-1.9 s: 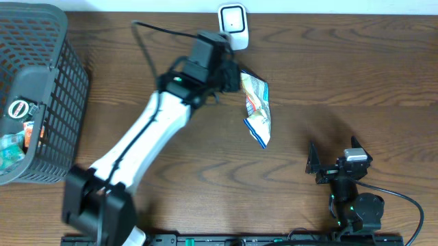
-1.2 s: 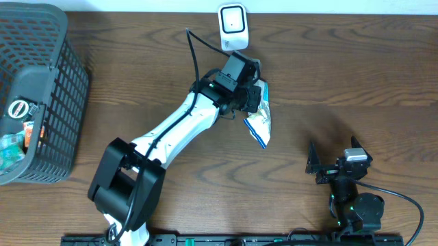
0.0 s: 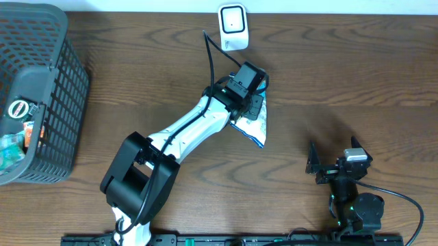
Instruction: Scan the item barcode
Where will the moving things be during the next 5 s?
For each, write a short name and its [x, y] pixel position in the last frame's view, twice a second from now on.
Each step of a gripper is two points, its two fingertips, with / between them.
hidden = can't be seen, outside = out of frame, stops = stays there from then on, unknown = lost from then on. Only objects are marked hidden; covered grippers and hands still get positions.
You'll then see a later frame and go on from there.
white and blue snack bag: [251, 111] [240, 111] [240, 111] [253, 110] [261, 109] stops
robot's left gripper: [247, 102]/[248, 103] [226, 110]/[227, 111] [223, 114]/[224, 114] [229, 102]/[233, 103] [229, 118]/[232, 119] [200, 95]/[222, 98] [135, 111]/[170, 109] [113, 118]/[147, 109] [112, 117]/[146, 107] [95, 121]/[129, 108] [95, 121]/[129, 108]
robot's right gripper: [312, 141]/[350, 137] [312, 141]/[350, 137] [312, 141]/[350, 137] [312, 141]/[350, 137] [312, 141]/[350, 137] [312, 141]/[350, 137] [314, 140]/[352, 136] [300, 150]/[330, 130] [303, 130]/[340, 110] [288, 101]/[317, 89] [290, 88]/[294, 88]

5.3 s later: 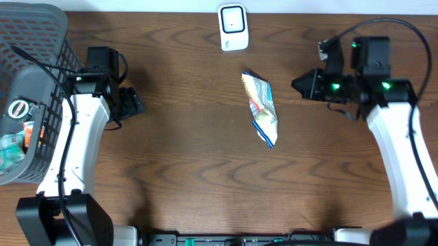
white and blue snack bag: [261, 109] [261, 109] [250, 113] [240, 116] [241, 118] [238, 123] [232, 128] [228, 133] [232, 138] [232, 142] [230, 147]
robot's right gripper: [292, 82]/[292, 82] [283, 94]/[283, 94] [251, 121]/[251, 121] [239, 122]/[239, 122] [246, 115]/[246, 115] [238, 131]/[238, 131] [235, 130]/[235, 130] [223, 146]/[223, 146] [228, 143]/[228, 143] [224, 145]/[225, 145] [230, 159]/[230, 159]

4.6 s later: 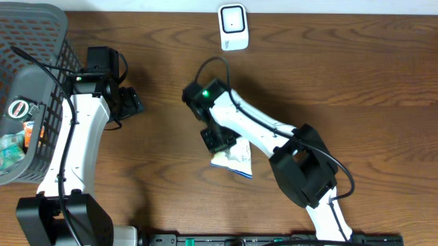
white and blue snack bag: [231, 143] [230, 148] [231, 145] [231, 148] [230, 137] [229, 129] [236, 121] [262, 90] [266, 89] [270, 87] [270, 87]
robot's left gripper: [95, 122]/[129, 108] [96, 122]/[129, 108] [95, 122]/[129, 108] [95, 122]/[129, 108] [96, 122]/[129, 108] [96, 122]/[129, 108] [95, 122]/[129, 108] [95, 122]/[129, 108] [95, 122]/[129, 108] [104, 114]/[135, 99] [137, 98]/[165, 83]
robot's right gripper: [227, 152]/[227, 151] [232, 159]/[232, 159] [229, 111]/[232, 110] [222, 130]/[226, 129] [261, 94]/[264, 94] [249, 111]/[250, 111] [225, 141]/[227, 140] [269, 101]/[271, 101] [262, 94]/[279, 91] [322, 72]/[360, 76] [336, 72]/[374, 78]

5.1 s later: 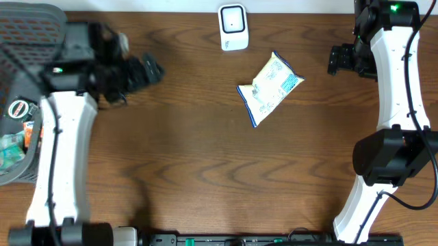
small orange packet: [34, 134] [34, 134] [34, 134] [34, 134] [34, 134] [34, 134] [35, 134] hidden [1, 71] [41, 23] [168, 59]
robot's left gripper: [127, 81]/[157, 65] outside/[8, 26] outside [1, 112]/[25, 93] [30, 132]/[52, 116] [38, 134]/[53, 124] [40, 133]/[42, 133] [36, 107]/[37, 106] outside [49, 26]/[50, 26] [167, 62]/[168, 61]

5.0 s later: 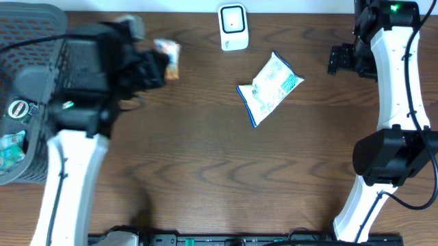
small orange packet: [168, 59] [213, 91] [233, 103] stops
pale green wipes packet: [8, 143] [8, 143] [8, 143] [8, 143] hidden hidden hidden [8, 143] hidden hidden [17, 142]
robot's left gripper: [167, 62]/[168, 61] [211, 88]/[212, 88] [213, 88]/[233, 86] [144, 46]/[172, 38] [1, 73]/[33, 43] outside/[18, 71] outside/[33, 96] outside/[25, 129] [6, 165]/[33, 140] [8, 171]/[32, 150] [21, 163]/[24, 160]

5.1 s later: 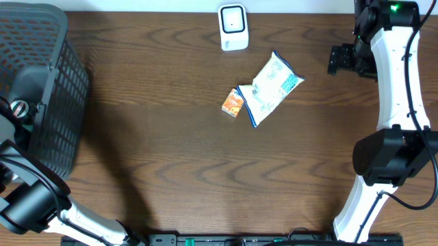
small teal tissue pack: hidden hidden hidden [26, 56] [59, 47] [156, 66] [184, 89] [212, 112] [229, 126] stops
robot's left gripper: [21, 162]/[23, 161] [2, 145]/[5, 142] [14, 87]/[16, 84] [39, 61]/[40, 59] [80, 50]/[83, 49] [170, 80]/[173, 80] [211, 100]/[215, 101] [217, 112]/[236, 116] [207, 102]/[230, 106] [160, 67]/[189, 70] [48, 63]/[84, 48]

